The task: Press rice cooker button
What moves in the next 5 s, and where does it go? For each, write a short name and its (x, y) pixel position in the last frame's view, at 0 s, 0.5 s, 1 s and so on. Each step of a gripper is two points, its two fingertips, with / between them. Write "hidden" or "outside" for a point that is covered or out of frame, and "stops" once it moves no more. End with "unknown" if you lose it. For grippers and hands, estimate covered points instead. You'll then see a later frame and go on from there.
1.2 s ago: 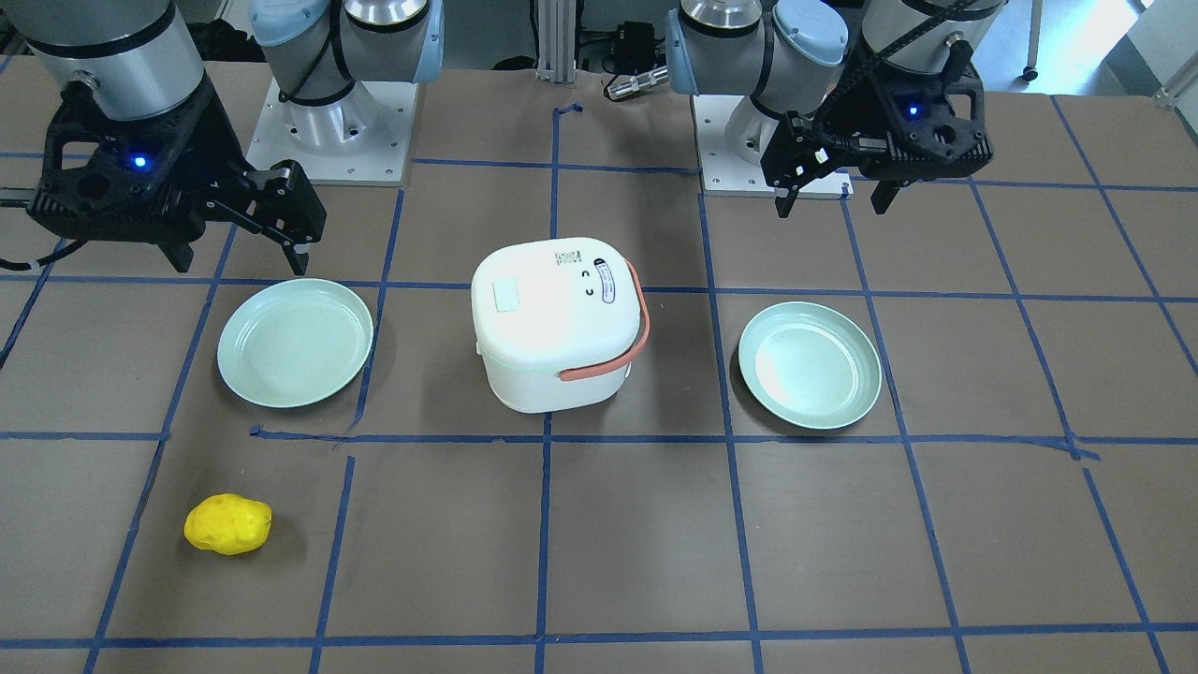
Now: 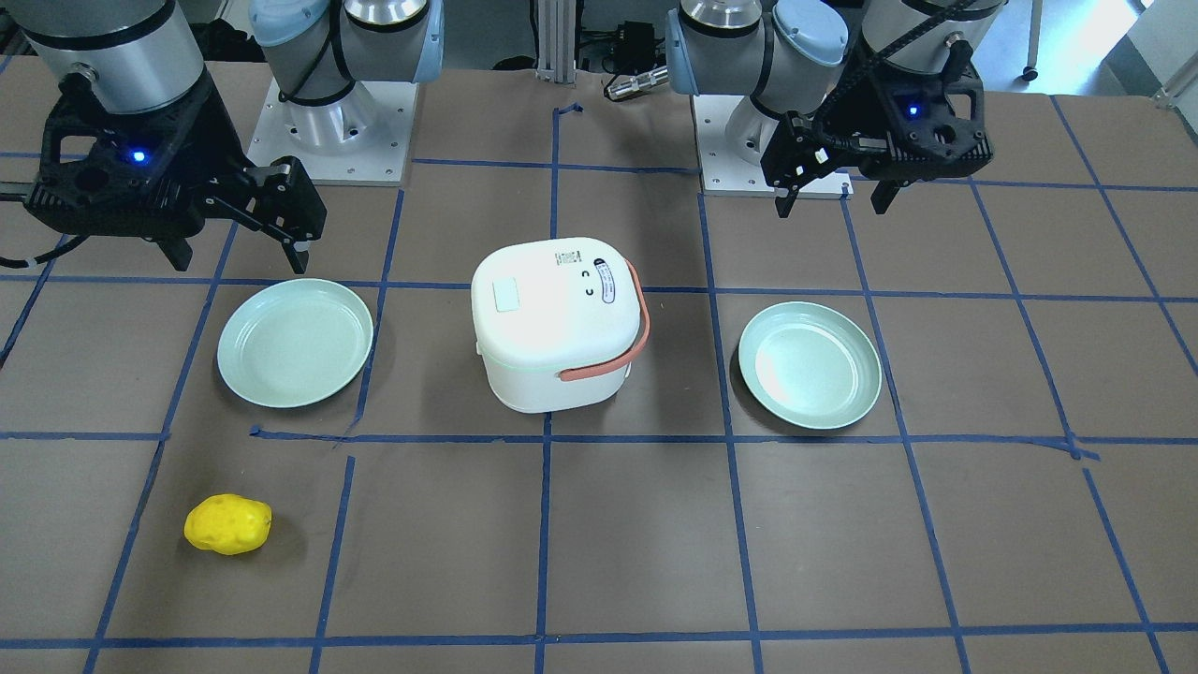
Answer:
robot's right gripper: (297, 266)/(189, 262) (305, 266)/(198, 262) (408, 267)/(308, 266) (503, 296)/(413, 292) (522, 317)/(475, 313) (529, 321)/(500, 319) (522, 323)/(522, 323) (530, 308)/(530, 308) (522, 280)/(522, 280) (500, 277)/(500, 277) (499, 283)/(499, 283)

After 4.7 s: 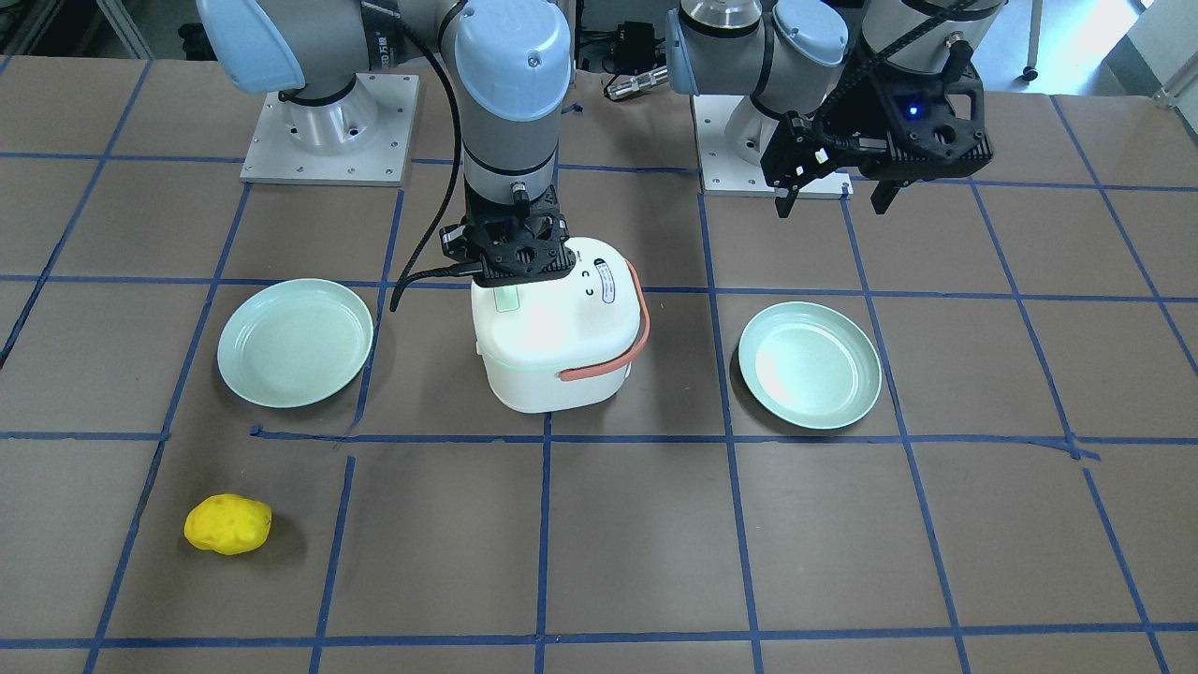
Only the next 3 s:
robot's right gripper: (499, 279)/(499, 279) (499, 286)/(499, 286) (498, 286)/(497, 286) (469, 250)/(416, 252) (351, 257)/(247, 253) (287, 254)/(182, 247) (288, 251)/(183, 243)

